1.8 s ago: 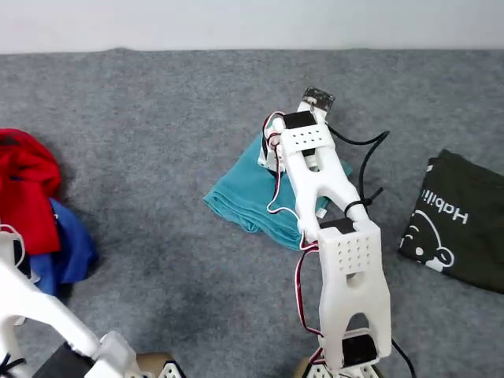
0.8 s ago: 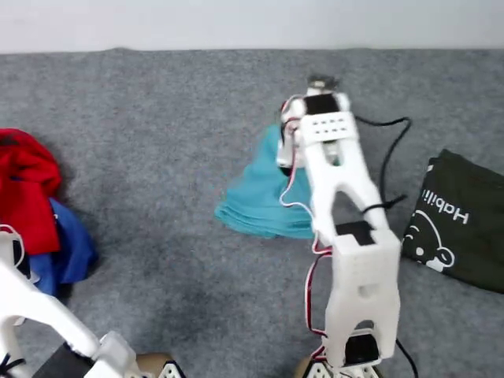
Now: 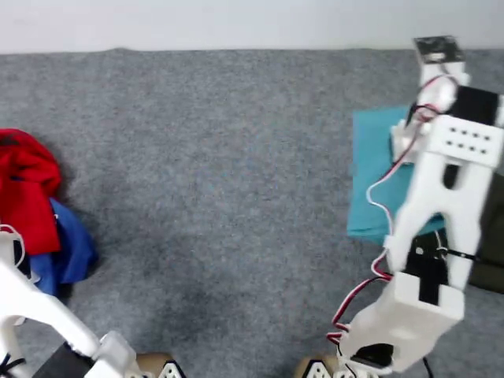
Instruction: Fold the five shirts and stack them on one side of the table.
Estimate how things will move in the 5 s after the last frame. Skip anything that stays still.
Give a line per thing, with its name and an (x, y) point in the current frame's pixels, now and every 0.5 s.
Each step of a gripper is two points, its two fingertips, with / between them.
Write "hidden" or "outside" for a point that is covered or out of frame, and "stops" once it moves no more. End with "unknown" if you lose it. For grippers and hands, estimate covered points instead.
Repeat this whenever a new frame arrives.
folded teal shirt: (406, 172) (448, 191) (459, 204) (468, 214) stops
right gripper: (417, 143)/(424, 143) (465, 165)/(473, 166) (482, 183)/(489, 185) (496, 196)/(502, 199) (482, 203)/(502, 209) (441, 211)/(465, 223) (441, 215)/(464, 228) (440, 219)/(463, 232) outside outside outside

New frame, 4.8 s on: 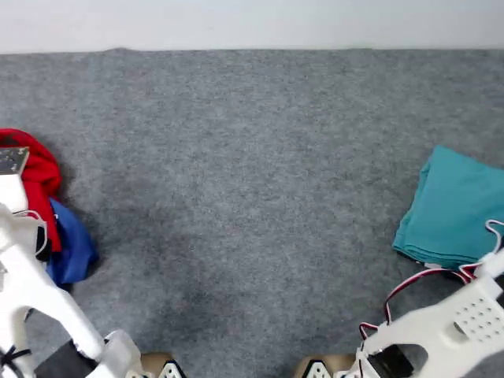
red shirt: (16, 191) (16, 191) (16, 191) (16, 191) (16, 191) (16, 191) (16, 191) (16, 191) (16, 191) (32, 174) (60, 146)
left gripper: (36, 249)/(11, 249) (36, 249)/(11, 249) (36, 250)/(11, 250) (36, 250)/(11, 250) (36, 250)/(11, 250) (32, 241)/(8, 241) (34, 222)/(5, 225) (30, 200)/(1, 206) (12, 197)/(0, 203) (18, 158)/(15, 161) (46, 87)/(40, 89)
right gripper: outside outside outside outside (502, 228)/(502, 239) (459, 235)/(477, 244) (425, 254)/(451, 261) (414, 269)/(438, 275) (410, 273)/(434, 279) stops

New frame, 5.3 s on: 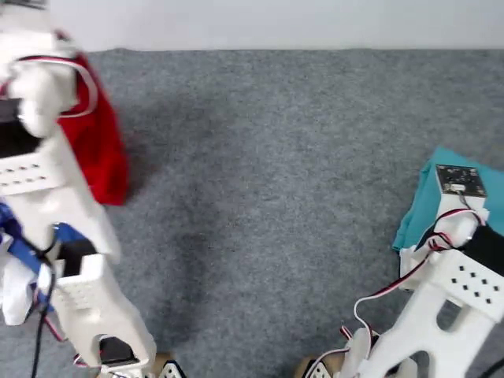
red shirt: (77, 129) (269, 123) (250, 195) (244, 195) (241, 195) (237, 195) (235, 189) (255, 176) (262, 174) stops
left gripper: (63, 44)/(55, 46) (216, 25)/(207, 26) (170, 167)/(162, 166) (123, 186)/(110, 187) (84, 196)/(65, 198) (46, 207)/(20, 210) (38, 209)/(11, 213) (38, 209)/(11, 213) (40, 212)/(14, 216) stops
right gripper: (410, 272)/(434, 279) (403, 280)/(427, 285) (378, 276)/(402, 274) (330, 265)/(352, 253) (320, 251)/(342, 239) (311, 238)/(331, 226) (333, 193)/(344, 188) (380, 142)/(388, 139) (364, 130)/(381, 124) (284, 180)/(304, 169) (233, 236)/(253, 223)

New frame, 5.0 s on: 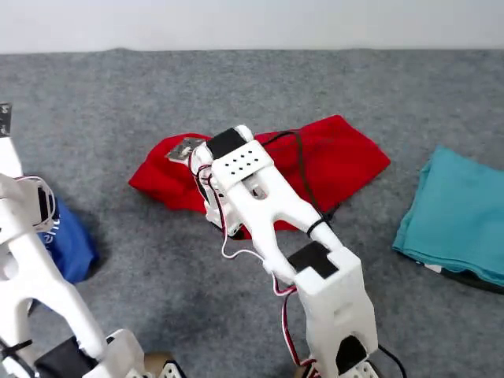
red shirt: (263, 175) (263, 175) (263, 177) (272, 185) (281, 193) (283, 194) (283, 192) (284, 189) (287, 191) (289, 192) (292, 184)
left gripper: (42, 213)/(16, 217) (42, 213)/(16, 217) (42, 213)/(16, 217) (81, 213)/(54, 215) (137, 222)/(112, 219) (190, 240)/(168, 231) (201, 218)/(188, 210) (192, 169)/(167, 158) (205, 225)/(183, 213) (214, 251)/(199, 241) (208, 198)/(199, 192)
right gripper: (233, 236)/(253, 223) (239, 242)/(248, 235) (258, 233)/(266, 228) (318, 238)/(326, 232) (369, 243)/(377, 238) (374, 241)/(382, 235) (374, 239)/(382, 233) (372, 233)/(380, 227) stops

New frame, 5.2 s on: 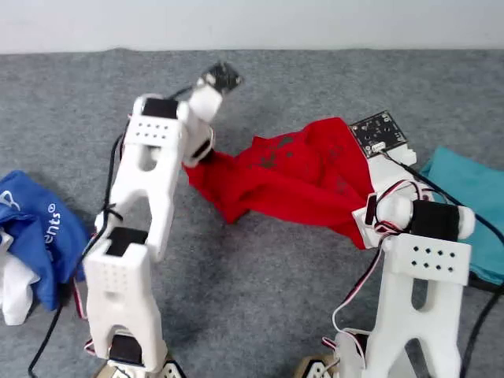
left gripper: (202, 161)/(194, 156) (193, 154)/(176, 147) (183, 148)/(157, 139) (198, 173)/(179, 164) (214, 198)/(199, 189) (213, 203)/(199, 193) (203, 195)/(185, 182) (197, 190)/(175, 174) (206, 195)/(185, 178) (203, 185)/(193, 176) (195, 154)/(187, 148)
right gripper: (370, 233)/(378, 228) (381, 224)/(389, 220) (392, 214)/(400, 211) (389, 214)/(396, 211) (385, 214)/(393, 211) stops

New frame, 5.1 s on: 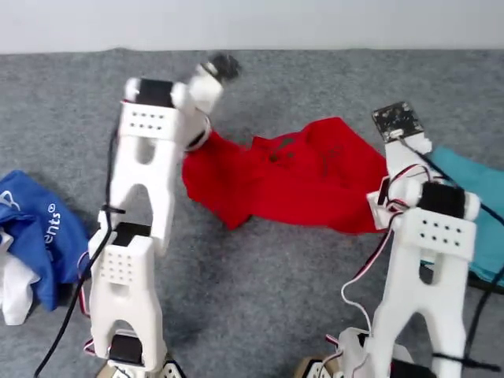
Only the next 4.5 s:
red shirt: (288, 178) (258, 143) (236, 136) (232, 171) (236, 221) (235, 221) (238, 204) (242, 174) (244, 156) (245, 163)
left gripper: (194, 147)/(186, 143) (150, 68)/(142, 66) (83, 35)/(72, 32) (36, 69)/(26, 67) (9, 143)/(4, 142) (59, 110)/(52, 103) (122, 61)/(114, 54) (133, 34)/(125, 27) (135, 23)/(128, 17) (145, 55)/(137, 50)
right gripper: (383, 214)/(391, 211) (395, 155)/(404, 151) (417, 85)/(427, 77) (449, 93)/(461, 81) (483, 151)/(497, 138) (443, 158)/(455, 146) (390, 142)/(398, 132) (373, 99)/(380, 91) (373, 66)/(380, 59) (368, 74)/(375, 66)

